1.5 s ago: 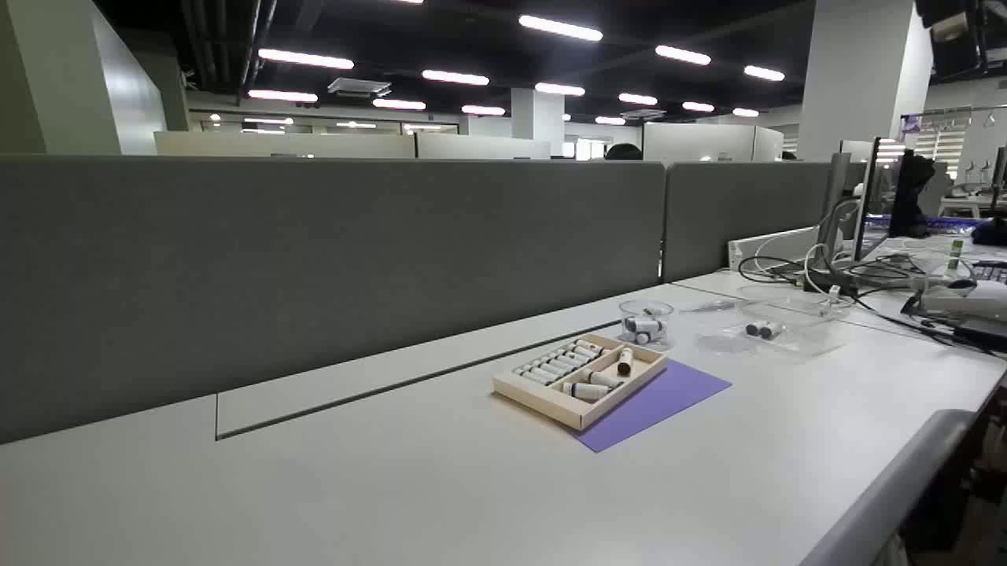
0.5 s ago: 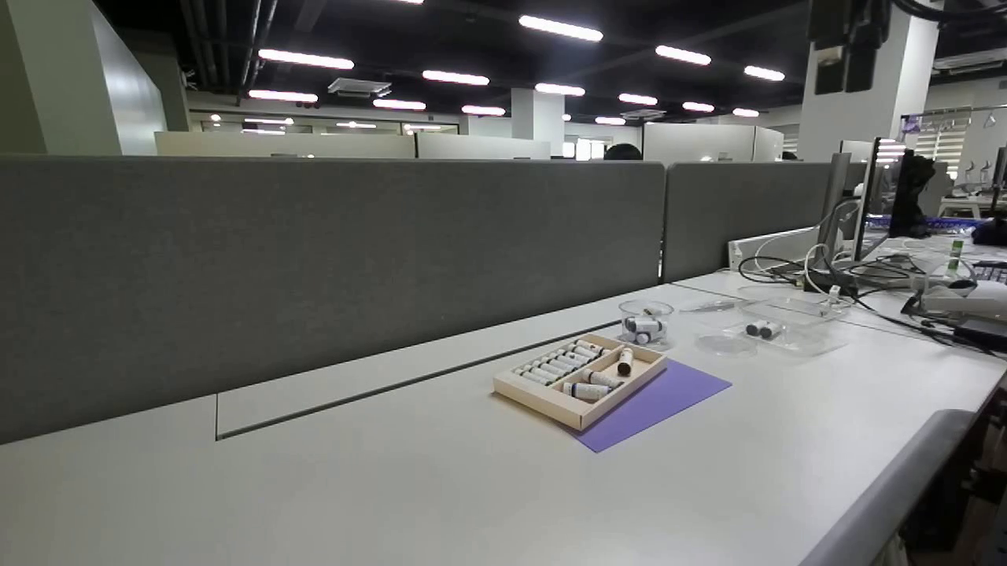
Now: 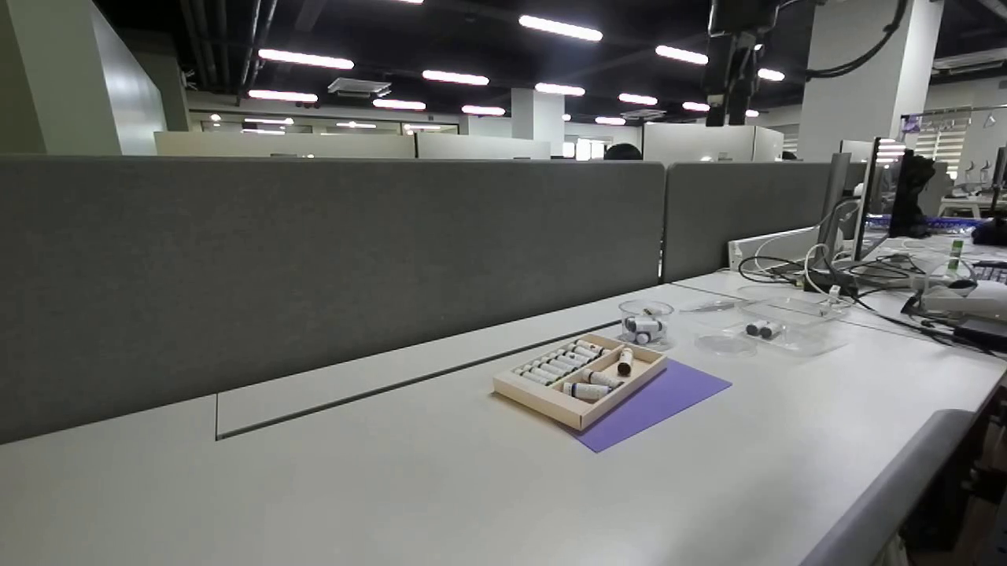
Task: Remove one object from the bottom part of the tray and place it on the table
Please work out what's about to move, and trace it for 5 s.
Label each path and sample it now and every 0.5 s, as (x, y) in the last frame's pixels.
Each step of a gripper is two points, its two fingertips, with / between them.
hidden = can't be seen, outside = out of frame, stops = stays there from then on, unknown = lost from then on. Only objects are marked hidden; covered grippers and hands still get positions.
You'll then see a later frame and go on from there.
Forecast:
gripper: (732, 124)/(714, 126) (708, 156)/(687, 157) (709, 153)/(688, 153) (680, 194)/(660, 200) (661, 266)/(645, 273) (655, 316)/(650, 320) (649, 324)/(649, 324) (648, 325)/(648, 325) (636, 344)/(636, 344) (621, 353)/(621, 353) (621, 362)/(621, 362)

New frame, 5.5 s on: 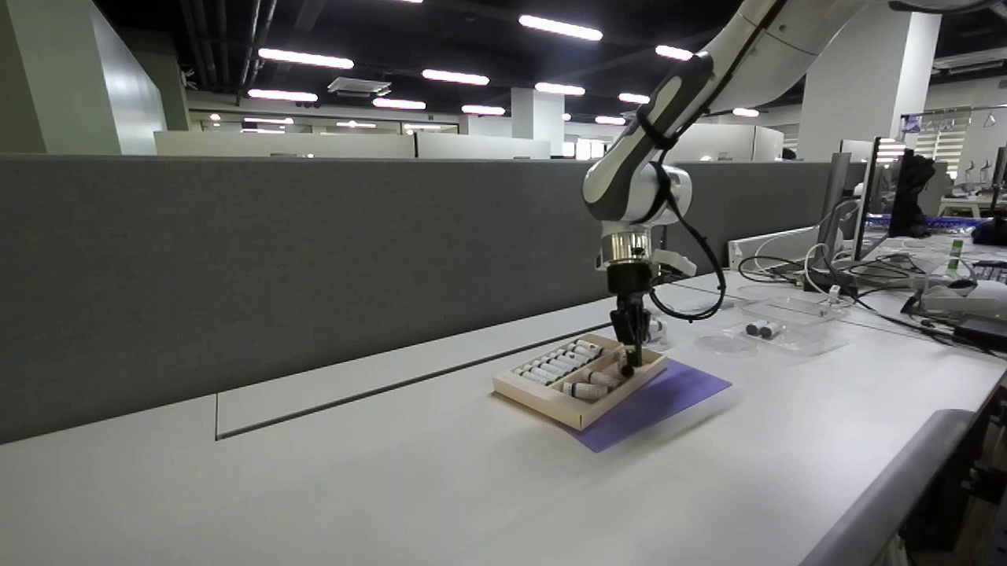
gripper: (635, 366)/(635, 366) (652, 349)/(652, 349) (625, 353)/(625, 353) (603, 367)/(603, 367) (614, 367)/(614, 367) (628, 353)/(628, 353) (633, 353)/(625, 352) (631, 347)/(615, 345) (631, 354)/(612, 352) (639, 365)/(609, 366) (636, 370)/(613, 372)

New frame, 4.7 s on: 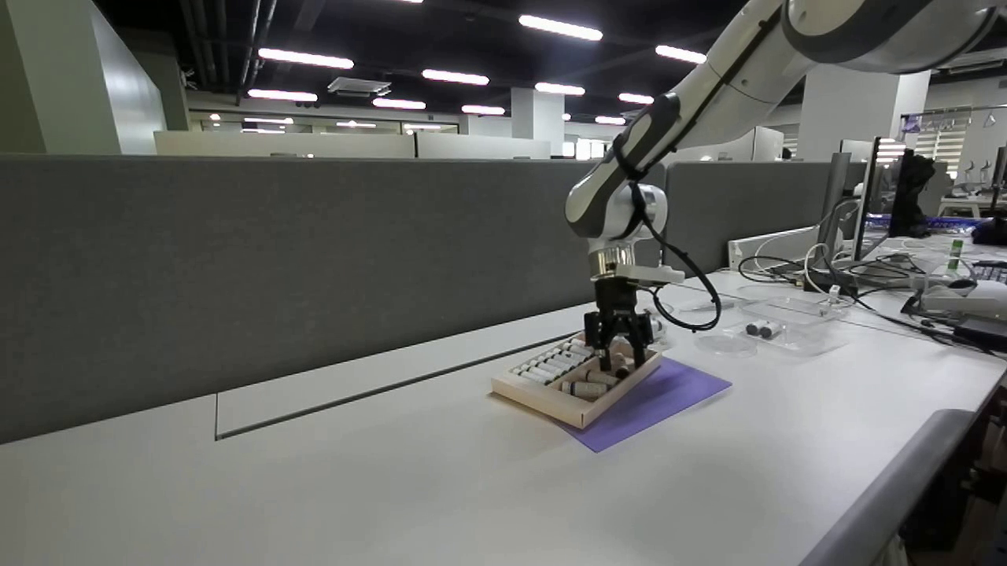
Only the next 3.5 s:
white tube with dark cap: (618, 365) (621, 358) (623, 351) (642, 313) (694, 321) (714, 351) (715, 365) (714, 366)
gripper: (640, 369)/(608, 371) (634, 371)/(620, 372) (634, 360)/(627, 361) (653, 315)/(647, 316) (703, 326)/(696, 327) (726, 356)/(719, 357) (728, 369)/(716, 371) (717, 331)/(691, 332)

